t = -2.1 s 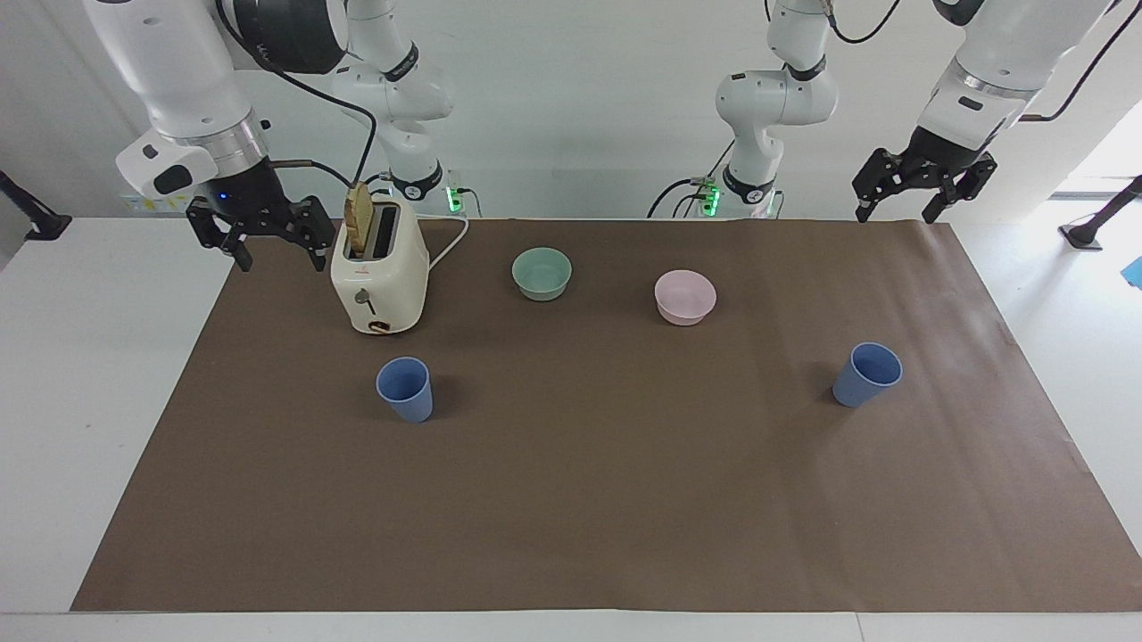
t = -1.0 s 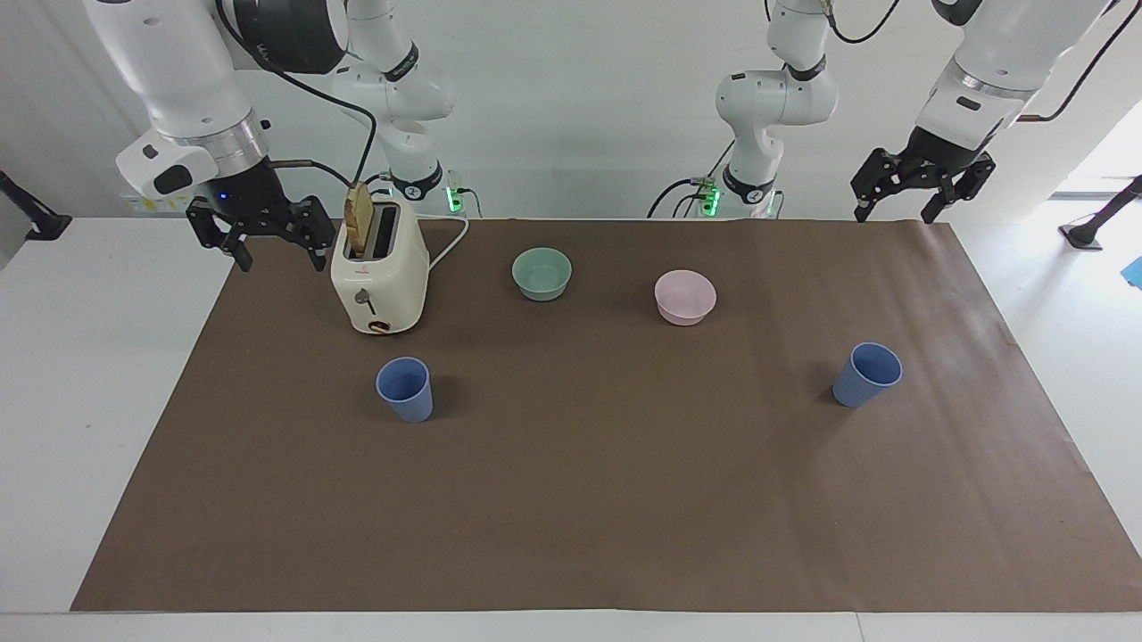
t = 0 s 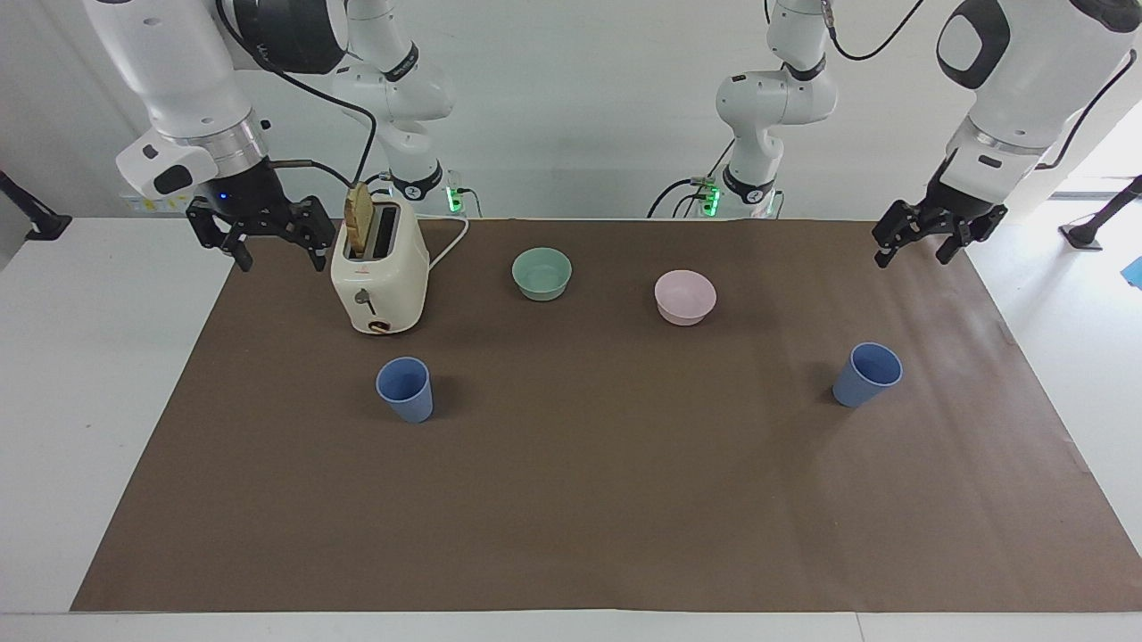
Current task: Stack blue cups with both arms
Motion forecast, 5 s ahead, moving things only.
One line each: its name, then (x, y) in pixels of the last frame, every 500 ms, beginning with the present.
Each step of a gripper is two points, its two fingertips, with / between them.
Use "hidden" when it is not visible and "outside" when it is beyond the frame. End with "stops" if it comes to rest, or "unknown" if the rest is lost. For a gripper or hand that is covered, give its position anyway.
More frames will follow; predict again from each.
blue cup: (867, 374) (867, 374) (867, 374) (868, 375) (873, 377) (820, 375) (664, 366) (618, 369) stops
robot's left gripper: (886, 265)/(943, 261) (908, 328)/(955, 318) (879, 361)/(921, 351) (880, 367)/(904, 361) (908, 370)/(910, 369) (848, 365)/(850, 364) (678, 354)/(680, 353) (631, 358)/(634, 358) (632, 362)/(634, 361) (634, 364)/(661, 358) (680, 350)/(729, 338)
robot's right gripper: (250, 266)/(318, 266) (250, 266)/(318, 266) (250, 266)/(318, 266) (250, 266)/(318, 266) (250, 266)/(318, 266) (250, 266)/(318, 266) (250, 266)/(318, 266) (251, 266)/(320, 266) (251, 266)/(319, 266) (256, 262)/(323, 262) (285, 310)/(347, 309)

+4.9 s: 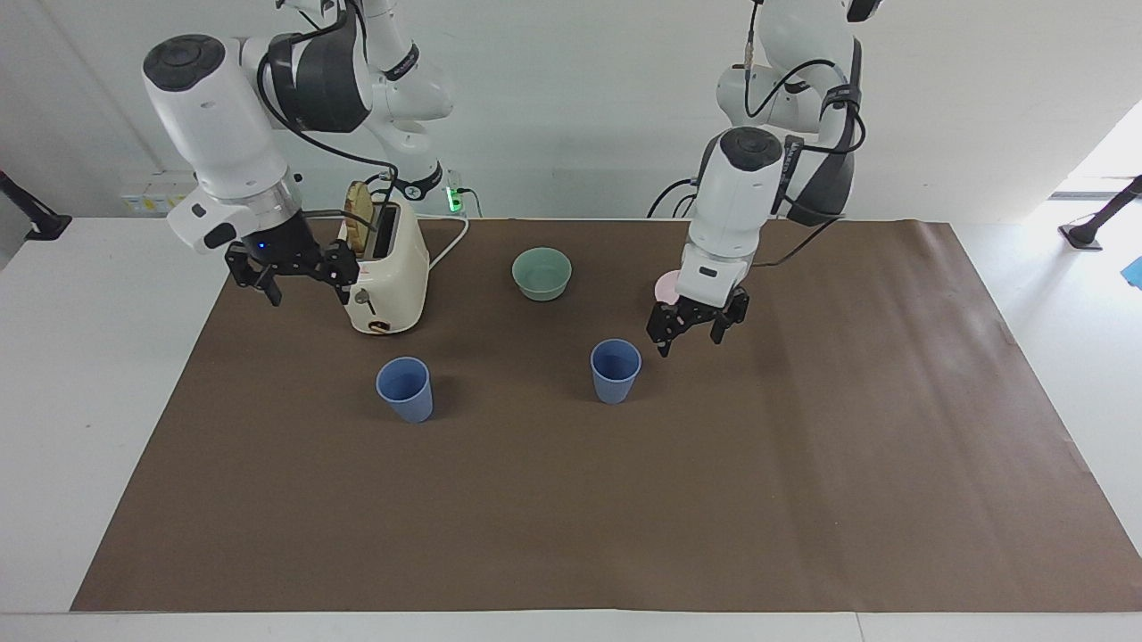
blue cup: (405, 389) (405, 389) (405, 389) (405, 389) (404, 389) (405, 384) (441, 355) (538, 320) (598, 315) (626, 333) (622, 335)
robot's left gripper: (668, 354)/(716, 342) (769, 328)/(822, 318) (840, 297)/(898, 299) (870, 233)/(935, 237) (868, 230)/(933, 233) (870, 225)/(934, 228) (868, 216)/(932, 219) stops
robot's right gripper: (280, 302)/(344, 301) (304, 357)/(362, 355) (328, 373)/(383, 370) (340, 382)/(394, 378) (359, 393)/(390, 391) (381, 390)/(383, 390) (407, 354)/(410, 354) (517, 316)/(520, 316) (577, 316)/(579, 316) (599, 339)/(601, 338) (594, 338)/(596, 337)

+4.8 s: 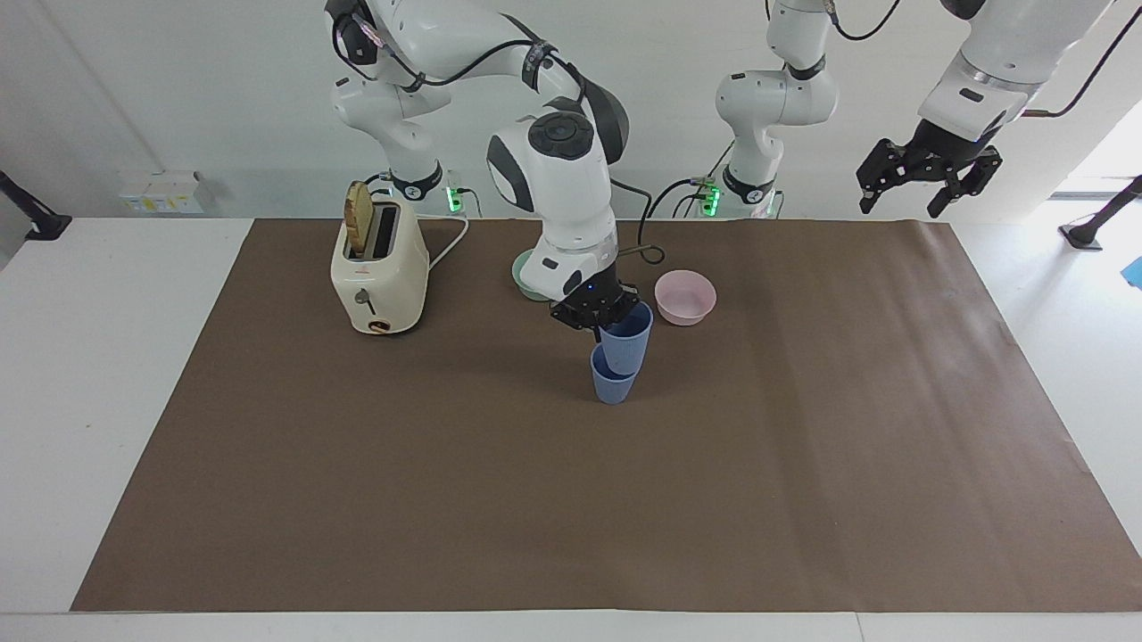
blue cup: (625, 335) (618, 335) (615, 336) (616, 346) (616, 366) stops
robot's right gripper: (598, 338)/(601, 338) (592, 337)/(594, 337) (589, 340)/(591, 339) (593, 352)/(595, 351) (582, 355)/(604, 352) (565, 353)/(618, 346) (483, 356)/(543, 354) (383, 330)/(448, 328) (318, 288)/(385, 286) (274, 264)/(341, 266) (262, 265)/(329, 266)

